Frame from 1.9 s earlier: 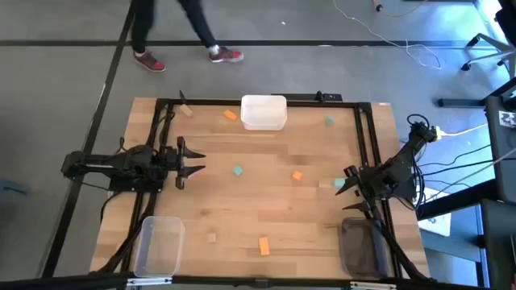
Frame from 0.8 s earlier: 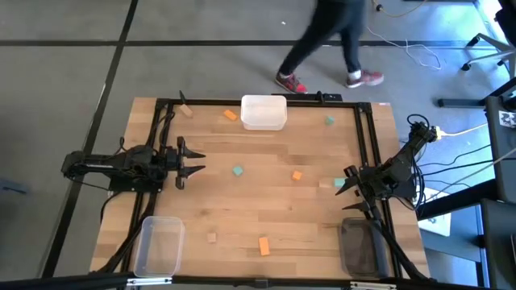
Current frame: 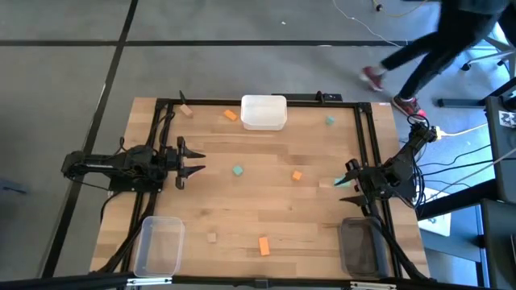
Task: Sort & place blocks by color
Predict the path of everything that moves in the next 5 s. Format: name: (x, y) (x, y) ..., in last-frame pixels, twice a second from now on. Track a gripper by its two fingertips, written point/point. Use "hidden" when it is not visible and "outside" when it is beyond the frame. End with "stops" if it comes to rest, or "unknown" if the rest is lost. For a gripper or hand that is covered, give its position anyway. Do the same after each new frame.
robot's left gripper: (206, 157)/(206, 167) (206, 157)/(206, 167) (204, 154)/(204, 163) (198, 146)/(199, 155) (204, 145)/(205, 155) (205, 148)/(206, 157) (208, 144)/(209, 154) (213, 145)/(214, 155) stops
robot's right gripper: (339, 199)/(334, 185) (336, 181)/(334, 169) (341, 168)/(341, 156) (344, 186)/(345, 175) (349, 189)/(350, 178) (339, 190)/(339, 179) (342, 190)/(341, 180) (340, 188)/(341, 178) (339, 189)/(340, 179) (337, 190)/(338, 183) (328, 191)/(329, 185)

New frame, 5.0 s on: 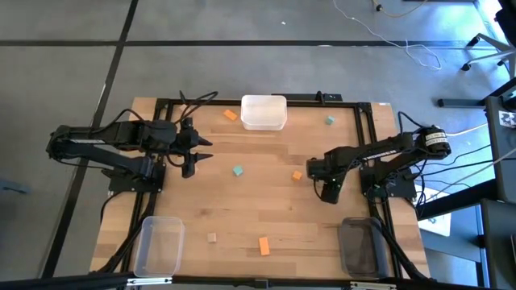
teal rectangular block: hidden hidden (356, 219) (360, 237) (363, 239) hidden hidden hidden (356, 241) stops
robot's left gripper: (213, 145)/(213, 155) (213, 145)/(213, 155) (215, 149)/(215, 159) (216, 148)/(216, 158) (218, 147)/(218, 157) (218, 146)/(218, 157) (218, 146)/(218, 156) (218, 146)/(218, 156) (217, 146)/(216, 156) (213, 139)/(215, 148) (222, 141)/(226, 149)
robot's right gripper: (328, 191)/(329, 185) (333, 199)/(333, 192) (348, 224)/(350, 216) (349, 236)/(354, 231) (350, 239)/(354, 234) (353, 242)/(361, 235) (359, 244)/(365, 238) (361, 249)/(369, 240) (343, 220)/(352, 211) (331, 182)/(339, 171) (329, 160)/(338, 149)

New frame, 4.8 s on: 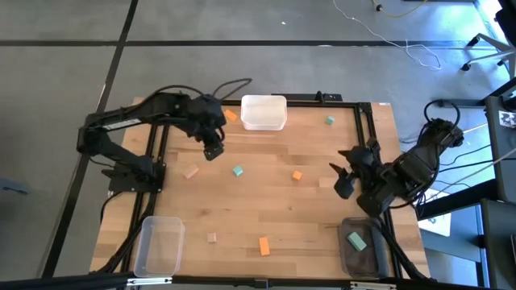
robot's right gripper: (330, 163)/(338, 152) (327, 160)/(336, 150) (303, 157)/(309, 146) (295, 166)/(300, 156) (296, 178)/(299, 167) (295, 180)/(298, 170) (294, 181)/(297, 173) (295, 178)/(296, 172) (284, 155)/(285, 148) (274, 118)/(277, 112) (274, 119)/(278, 114)

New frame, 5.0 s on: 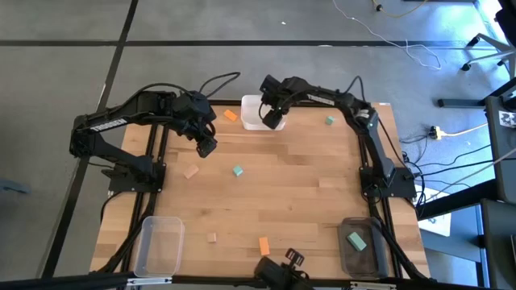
robot's left gripper: (213, 135)/(217, 142) (213, 135)/(217, 142) (213, 135)/(217, 142) (210, 127)/(215, 134) (219, 142)/(224, 148) (231, 158)/(235, 165) (237, 166)/(241, 174) (235, 165)/(239, 173) (232, 170)/(236, 177) (233, 170)/(237, 177) (237, 169)/(242, 176)
robot's right gripper: (274, 118)/(277, 113) (273, 122)/(277, 116) (270, 117)/(275, 110) (275, 108)/(278, 100) (286, 127)/(286, 118) (297, 137)/(295, 126) (302, 135)/(299, 124) stops

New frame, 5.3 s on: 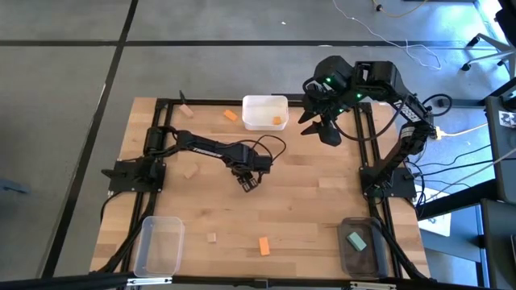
robot's left gripper: (239, 168)/(244, 175) (240, 169)/(243, 175) (244, 163)/(246, 168) (251, 140)/(251, 145) (251, 143)/(251, 147) (252, 142)/(252, 146) (255, 142)/(254, 147) (255, 147)/(254, 151) (256, 147)/(255, 151) (256, 145)/(255, 150) (253, 142)/(252, 148)
robot's right gripper: (302, 135)/(299, 124) (302, 135)/(299, 124) (302, 135)/(299, 124) (291, 139)/(285, 129) (263, 143)/(257, 132) (257, 149)/(251, 138) (256, 150)/(250, 140) (254, 151)/(248, 141) (252, 151)/(246, 142) (251, 150)/(246, 142) (253, 146)/(249, 139)

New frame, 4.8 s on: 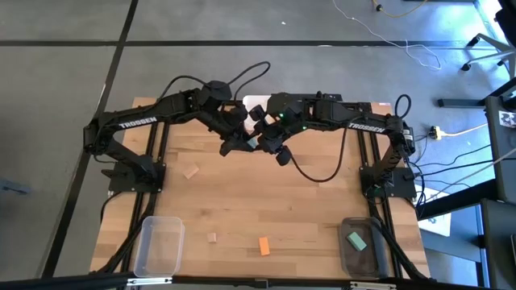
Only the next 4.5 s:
teal cube: (253, 143) (264, 145) (292, 153) hidden hidden hidden hidden hidden hidden hidden
robot's left gripper: (255, 144)/(254, 150) (251, 135)/(250, 142) (245, 130)/(243, 138) stops
robot's right gripper: (251, 148)/(246, 141) (263, 149)/(259, 141) (293, 154)/(292, 146) (318, 189)/(320, 182) (345, 212)/(350, 206) (363, 231)/(369, 226) (364, 230)/(368, 225) (360, 232)/(367, 224) (359, 238)/(366, 229) (343, 216)/(351, 207)

